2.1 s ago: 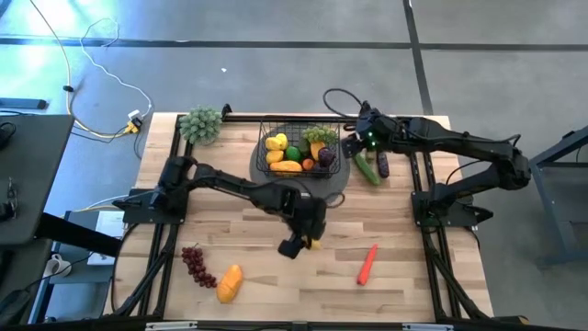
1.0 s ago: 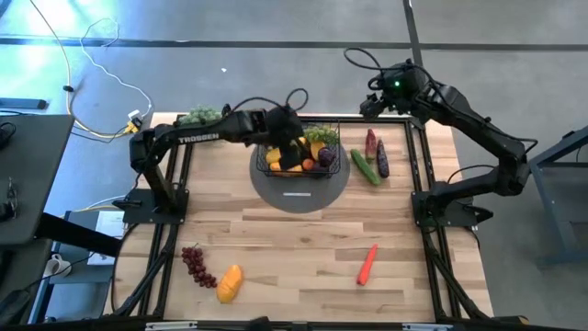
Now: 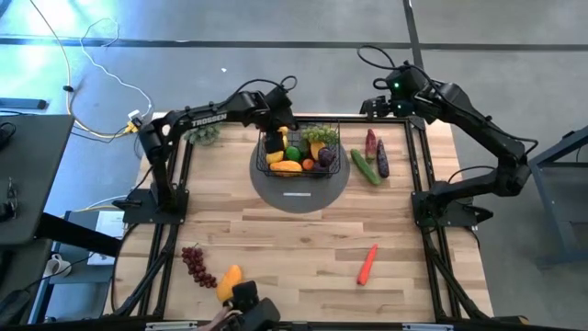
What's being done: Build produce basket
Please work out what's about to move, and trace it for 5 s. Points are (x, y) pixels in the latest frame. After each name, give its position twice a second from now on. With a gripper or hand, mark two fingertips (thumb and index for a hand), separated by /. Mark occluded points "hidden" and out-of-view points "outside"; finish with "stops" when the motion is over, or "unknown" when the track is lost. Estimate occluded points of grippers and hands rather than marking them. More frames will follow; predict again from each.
yellow lemon: (282, 131) (281, 132) (284, 134) (290, 136) stops
human hand: (238, 314)/(228, 305) (234, 307)/(226, 298) (237, 308)/(228, 299) (234, 314)/(227, 302) (231, 319)/(225, 304) (224, 323)/(219, 308) stops
robot's left gripper: (278, 126)/(279, 135) (276, 125)/(277, 135) (277, 126)/(278, 138) (275, 123)/(277, 138) (278, 116)/(280, 131) (276, 110)/(278, 126) stops
robot's right gripper: (377, 105)/(391, 103) (377, 107)/(391, 104) (376, 108)/(390, 106) (379, 114)/(394, 111) (381, 129)/(395, 126) (373, 154)/(386, 151) (362, 169)/(373, 166) (362, 174)/(373, 170) (361, 174)/(372, 171) (362, 175)/(372, 173) (363, 174)/(367, 173)

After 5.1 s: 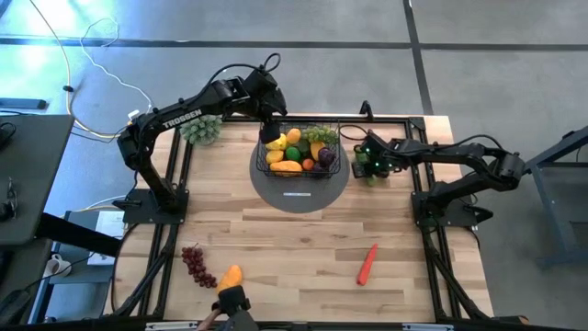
green cucumber: (366, 166) (358, 161) (353, 141) (337, 111) (300, 113) (293, 132) (290, 147) (290, 152) stops
human hand: (225, 324)/(219, 310) (224, 324)/(217, 311) (214, 327)/(207, 316) outside outside outside outside outside outside outside outside
robot's left gripper: (277, 109)/(281, 124) (276, 111)/(279, 126) (272, 109)/(275, 125) (259, 112)/(263, 127) (261, 137)/(262, 150) (252, 147)/(253, 160) (240, 155)/(244, 167) (235, 157)/(240, 167) (228, 156)/(236, 166) (222, 154)/(233, 163) (220, 163)/(230, 171)
robot's right gripper: (363, 174)/(367, 173) (355, 169)/(359, 169) (353, 152)/(357, 151) (338, 111)/(342, 111) (302, 122)/(305, 120) (293, 148)/(296, 146) (293, 151)/(298, 148) (292, 151)/(300, 148) (295, 142)/(302, 137) (307, 149)/(314, 143) (309, 152)/(316, 146)

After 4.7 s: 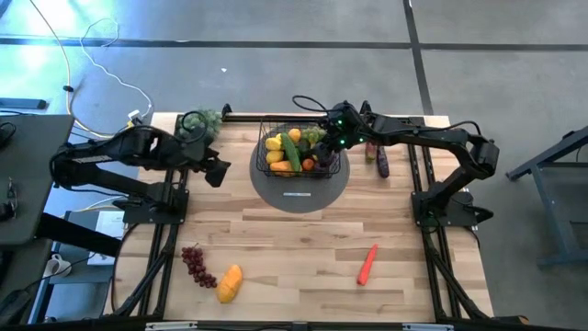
orange oblong mango: (230, 284) (230, 284) (230, 284) (230, 284) (230, 284) (231, 284) (232, 284) (235, 282) (249, 254) (265, 204) (273, 165)
robot's left gripper: (220, 153)/(230, 163) (223, 175)/(232, 184) (226, 210)/(237, 219) (223, 242)/(236, 252) (222, 262)/(235, 271) (226, 274)/(240, 282) (225, 276)/(239, 284) (229, 280)/(239, 285) (250, 255)/(258, 261) (266, 200)/(274, 207) (274, 162)/(281, 169)
robot's right gripper: (309, 152)/(316, 146) (310, 154)/(317, 148) (311, 160)/(317, 154) (311, 171)/(317, 163) (312, 175)/(317, 167) (313, 176)/(318, 168) (314, 177)/(320, 169) (317, 177)/(322, 169) (321, 162)/(326, 153) (322, 154)/(329, 145) (323, 146)/(332, 140)

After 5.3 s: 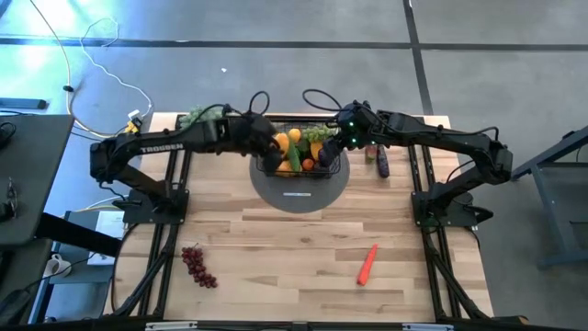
orange carrot: (367, 265) (367, 265) (367, 265) (367, 265) (367, 265) (367, 265) (367, 265) hidden hidden (366, 263) (353, 259)
robot's left gripper: (277, 144)/(283, 152) (279, 147)/(284, 157) (273, 143)/(280, 155) (277, 135)/(283, 148) (273, 132)/(278, 146) (266, 133)/(272, 147) (262, 151)/(267, 165) (266, 165)/(271, 180) (267, 170)/(271, 185) (267, 170)/(271, 185) (258, 173)/(261, 188)
robot's right gripper: (323, 144)/(333, 139) (323, 144)/(333, 139) (325, 146)/(336, 142) (330, 160)/(342, 156) (338, 192)/(351, 192) (345, 220)/(359, 220) (353, 247)/(368, 246) (357, 262)/(372, 263) (357, 274)/(371, 274) (360, 277)/(369, 277) (354, 277)/(357, 276)

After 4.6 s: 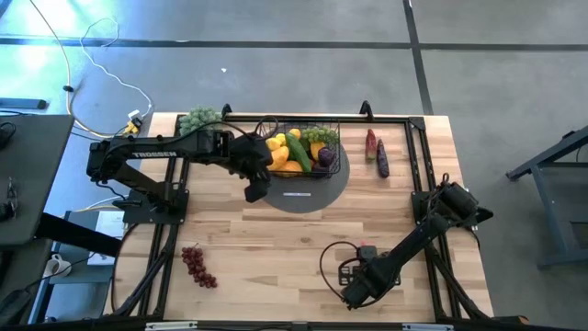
orange carrot: (366, 263) (349, 257) (324, 233) (298, 195) (289, 152) (290, 143) (292, 143) (295, 143) (292, 150) stops
robot's left gripper: (267, 170)/(270, 185) (256, 173)/(259, 188) (243, 175)/(246, 191) (229, 176)/(229, 194) (222, 172)/(220, 190) (218, 170)/(215, 188) (217, 171)/(217, 188) (217, 175)/(217, 191) (219, 184)/(219, 201) (217, 192)/(217, 209) (209, 213)/(204, 232)
robot's right gripper: (361, 277)/(368, 277) (350, 275)/(353, 274) (329, 248)/(332, 247) (303, 210)/(306, 208) (290, 168)/(293, 166) (298, 143)/(300, 141) (299, 145)/(302, 143) (300, 155)/(303, 153) (298, 157)/(304, 151) (298, 153)/(305, 146) (295, 163)/(304, 157)

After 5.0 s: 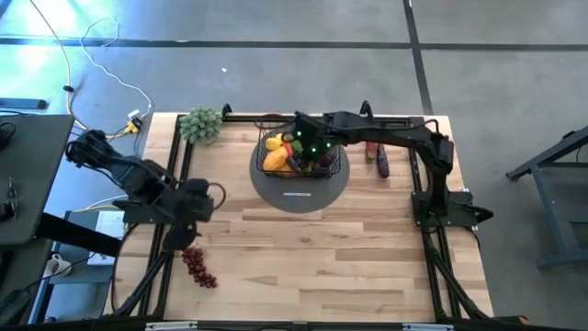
red grape bunch: (198, 267) (198, 267) (198, 267) (198, 267) (198, 267) (200, 266) (214, 257) (231, 240) (245, 222) (258, 208) (263, 201)
robot's left gripper: (209, 213)/(204, 232) (202, 241)/(190, 258) (201, 254)/(189, 269) (202, 261)/(190, 275) (200, 258)/(189, 272) (200, 264)/(196, 270) (209, 262)/(209, 263) (226, 246)/(226, 246) (246, 227)/(246, 227) (262, 210)/(262, 210) (269, 201)/(269, 201)
robot's right gripper: (295, 163)/(304, 157) (295, 183)/(305, 177) (294, 195)/(304, 188) (294, 195)/(304, 188) (295, 195)/(305, 188) (296, 194)/(306, 187) (298, 196)/(307, 188) (301, 192)/(308, 183) (299, 191)/(302, 181) (291, 179)/(293, 165) (285, 182)/(278, 166)

